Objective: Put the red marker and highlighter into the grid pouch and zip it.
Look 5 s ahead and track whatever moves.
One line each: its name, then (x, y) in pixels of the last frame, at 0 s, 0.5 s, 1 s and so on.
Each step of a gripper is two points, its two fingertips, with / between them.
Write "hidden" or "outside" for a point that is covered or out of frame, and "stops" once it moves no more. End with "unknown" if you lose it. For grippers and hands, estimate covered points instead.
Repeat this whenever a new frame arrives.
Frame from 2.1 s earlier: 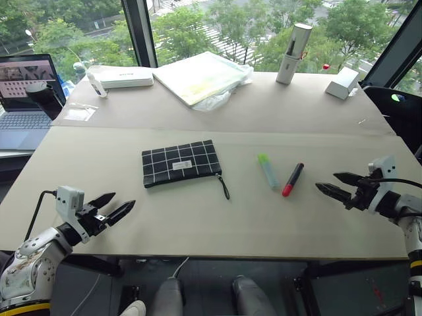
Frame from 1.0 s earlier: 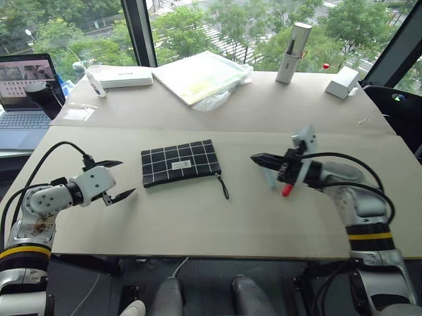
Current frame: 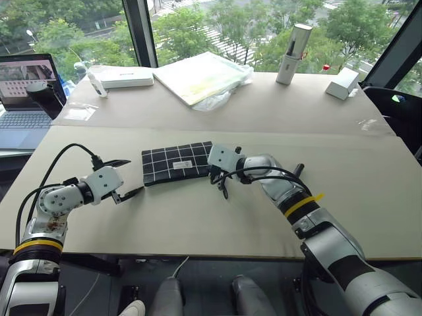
black grid pouch: (182, 164) (187, 161) (185, 159) (183, 158) (183, 156) (186, 152) (192, 150) (197, 152) (202, 154) (206, 153) (210, 151)
left gripper: (131, 161)/(144, 187) (150, 151)/(160, 179) (157, 155)/(164, 176) (159, 161)/(166, 175) (161, 166)/(168, 172) (167, 161)/(173, 168) (172, 159)/(178, 165) (177, 160)/(183, 166) (182, 162)/(187, 168) (186, 160)/(191, 166) (189, 157)/(194, 163)
right gripper: (210, 175)/(212, 171) (214, 175)/(217, 171) (217, 162)/(223, 155) (221, 145)/(232, 136) (223, 136)/(238, 125) (222, 158)/(237, 149) (219, 161)/(232, 155) (207, 166)/(213, 163) (188, 177)/(191, 173) (222, 172)/(231, 169) (294, 159)/(310, 155)

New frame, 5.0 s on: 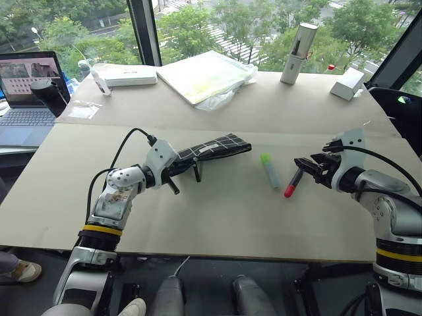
red-capped black marker: (293, 180) (293, 180) (295, 182) (292, 169) (287, 137) (249, 156) (252, 157) (241, 157) (221, 156) stops
right gripper: (294, 159)/(310, 155) (295, 168)/(311, 168) (284, 177)/(301, 176) (285, 169)/(296, 167) (283, 141)/(292, 136) (247, 160)/(250, 152) (250, 160)/(253, 153) (236, 161)/(239, 154) (213, 162)/(216, 152) (220, 161)/(227, 143) (266, 160)/(279, 148)

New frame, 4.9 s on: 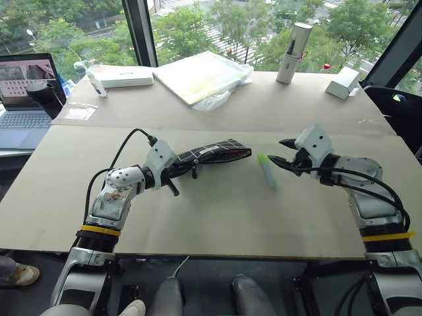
red-capped black marker: (220, 154) (222, 155) (222, 155) (222, 155) hidden hidden hidden hidden (222, 145) hidden hidden
green highlighter: (268, 172) (268, 172) (270, 163) (269, 123) (253, 163) (255, 162) (253, 161) (240, 155) (227, 149) (224, 154) (225, 155)
right gripper: (267, 156)/(279, 142) (264, 175)/(277, 167) (265, 171)/(276, 163) (271, 137)/(282, 128) (258, 171)/(263, 159) (262, 169)/(265, 157) (258, 167)/(262, 156) (242, 166)/(248, 146) (225, 164)/(233, 135) (207, 195)/(221, 176) (185, 185)/(201, 173)

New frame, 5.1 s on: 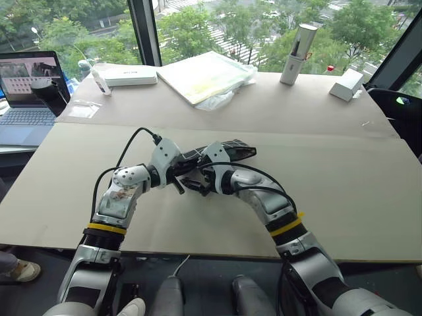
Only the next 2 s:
black grid pouch: (214, 153) (215, 154) (218, 155) (225, 156) (242, 165)
left gripper: (194, 158)/(200, 164) (194, 158)/(200, 164) (195, 159)/(200, 166) (201, 159)/(206, 165) (214, 163)/(220, 169)
right gripper: (180, 180)/(196, 171) (205, 170)/(209, 167) (251, 170)/(256, 167) (266, 181)/(275, 175) (303, 197)/(313, 188)

